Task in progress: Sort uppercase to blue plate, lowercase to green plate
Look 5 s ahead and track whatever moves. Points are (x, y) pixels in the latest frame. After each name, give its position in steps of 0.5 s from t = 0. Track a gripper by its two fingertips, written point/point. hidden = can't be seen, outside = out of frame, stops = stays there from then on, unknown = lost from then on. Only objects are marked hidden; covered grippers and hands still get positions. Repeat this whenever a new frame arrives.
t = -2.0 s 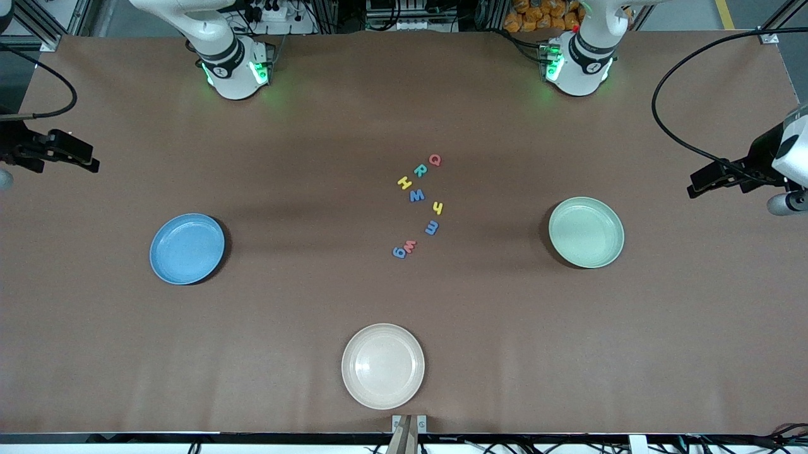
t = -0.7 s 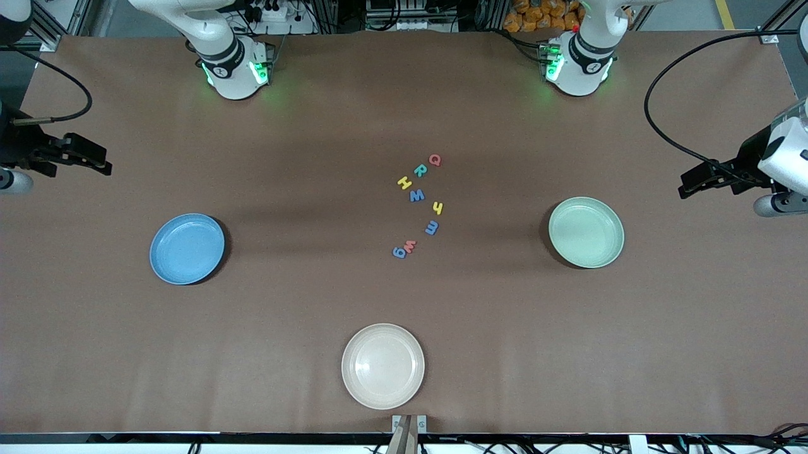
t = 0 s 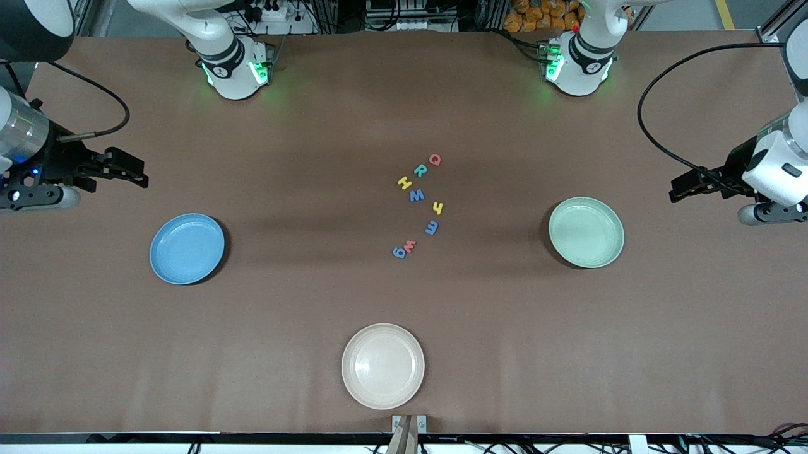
robot's left gripper: (673, 199)/(721, 195) (664, 201)/(710, 198) (647, 205)/(691, 202) (616, 210)/(659, 208) (574, 222)/(614, 223) (557, 225)/(597, 226) (549, 227)/(588, 227) (537, 228)/(576, 227) (527, 229)/(565, 228) (519, 233)/(556, 230) (514, 237)/(551, 234)
robot's right gripper: (97, 187)/(145, 183) (113, 187)/(161, 183) (138, 188)/(186, 182) (151, 190)/(200, 184) (159, 193)/(207, 189) (159, 195)/(207, 191) (171, 196)/(218, 194) (193, 198)/(240, 197) (226, 199)/(271, 201) (274, 214)/(315, 221) (330, 222)/(364, 238)

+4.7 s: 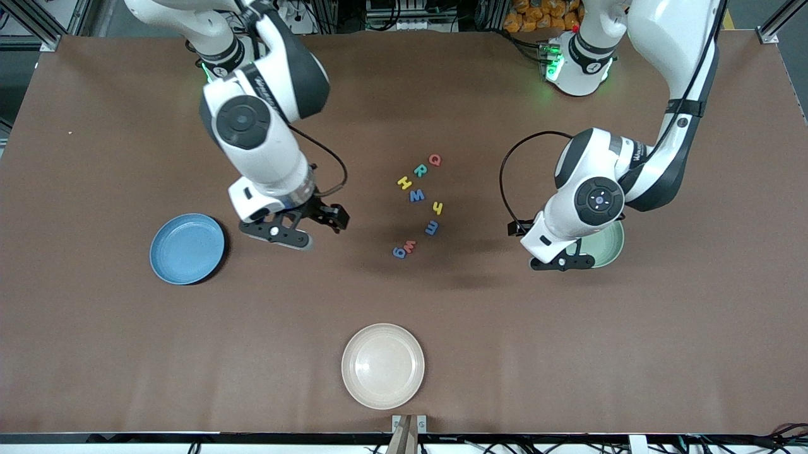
robot's right gripper: (297, 220)/(337, 230) (348, 225)/(378, 245) (384, 234)/(404, 261) (388, 239)/(404, 265) (392, 230)/(412, 253) (399, 223)/(428, 235) (412, 207)/(442, 208) (402, 208)/(431, 205) (400, 202)/(428, 196) stops

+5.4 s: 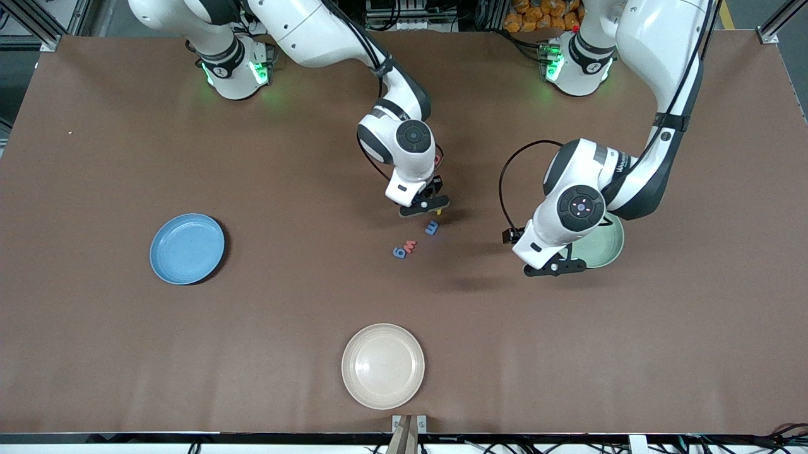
robot's left gripper: (513, 241)/(550, 237) (513, 241)/(550, 237) (513, 242)/(549, 237) (485, 247)/(521, 243) (431, 235)/(465, 232) (411, 217)/(443, 216) (417, 214)/(448, 215) (420, 212)/(452, 214) stops
robot's right gripper: (407, 203)/(424, 198) (398, 199)/(412, 195) (325, 218)/(341, 215) (197, 242)/(214, 239) (190, 245)/(204, 243) (164, 253)/(187, 248) (161, 256)/(193, 249) (165, 250)/(203, 249) (157, 246)/(199, 243) (169, 236)/(214, 231) (226, 208)/(271, 203)

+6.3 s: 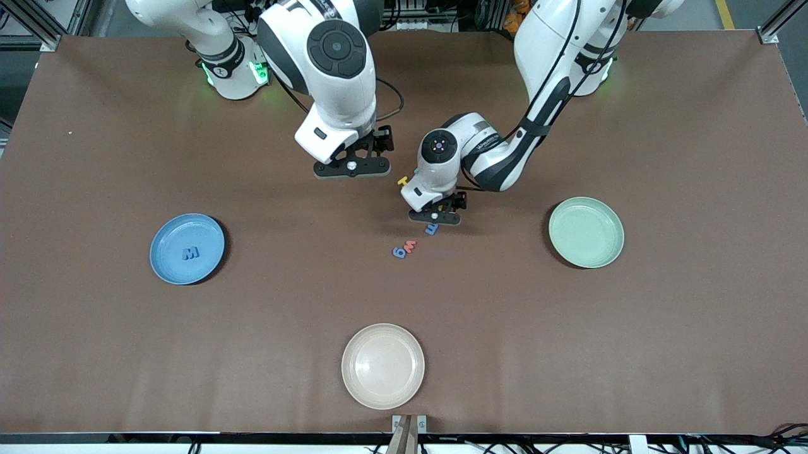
robot's left gripper: (421, 207)/(452, 210) (421, 206)/(452, 209) (422, 209)/(455, 211) (423, 206)/(455, 209) (424, 204)/(455, 206) (424, 202)/(452, 204) (431, 203)/(441, 204) (433, 208)/(441, 209) (450, 227)/(459, 226) (502, 246)/(512, 244) (547, 253)/(557, 251)
robot's right gripper: (333, 157)/(376, 154) (322, 157)/(367, 155) (288, 166)/(334, 169) (210, 184)/(256, 194) (183, 193)/(229, 203) (184, 193)/(230, 203) (187, 193)/(233, 202) (195, 192)/(242, 200) (233, 189)/(280, 192) (284, 194)/(329, 197) (333, 180)/(374, 188)

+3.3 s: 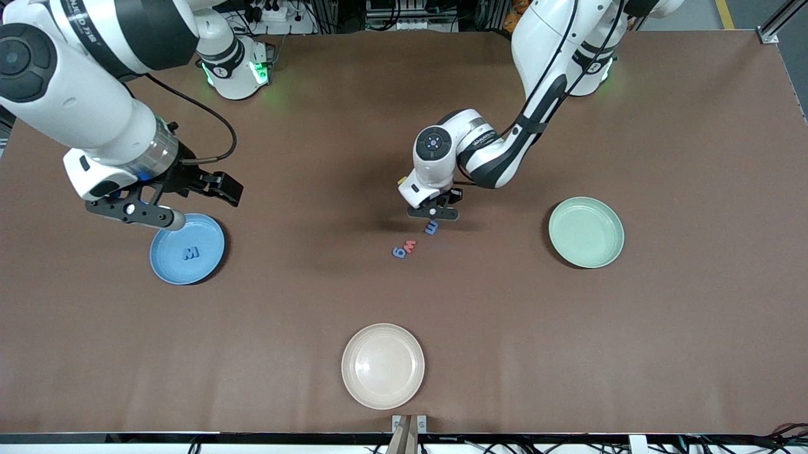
robot's left gripper: (432, 204)/(441, 205) (440, 220)/(449, 220) (481, 239)/(491, 237) (530, 254)/(540, 251) (579, 249)/(590, 247) (577, 232)/(588, 231) (582, 225)/(593, 224) (584, 218)/(595, 218) (584, 217)/(594, 217) (580, 216)/(601, 216) (573, 216)/(610, 216)
robot's right gripper: (189, 193)/(236, 201) (212, 191)/(259, 197) (267, 192)/(313, 193) (317, 186)/(360, 192) (366, 154)/(404, 166) (398, 121)/(431, 137) (420, 123)/(453, 133) (411, 151)/(441, 160) (414, 164)/(445, 166) (412, 159)/(442, 159) (417, 160)/(443, 160)

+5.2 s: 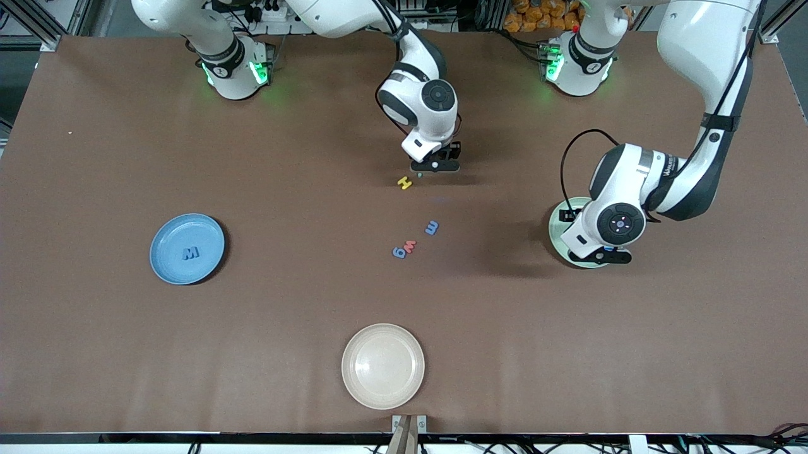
robot's left gripper: (572, 216)/(610, 216) (570, 215)/(608, 216) (570, 216)/(608, 217) (563, 227)/(601, 226) (525, 233)/(562, 229) (483, 222)/(519, 219) (437, 221)/(471, 214) (415, 231)/(443, 215) (417, 238)/(440, 216) (423, 246)/(440, 221) (427, 246)/(443, 220)
robot's right gripper: (421, 161)/(444, 161) (427, 160)/(440, 160) (426, 164)/(438, 164) (370, 174)/(383, 176) (257, 211)/(270, 212) (196, 225)/(208, 225) (195, 234)/(209, 233) (178, 241)/(210, 239) (157, 241)/(193, 236) (179, 213)/(217, 205) (245, 193)/(283, 185)

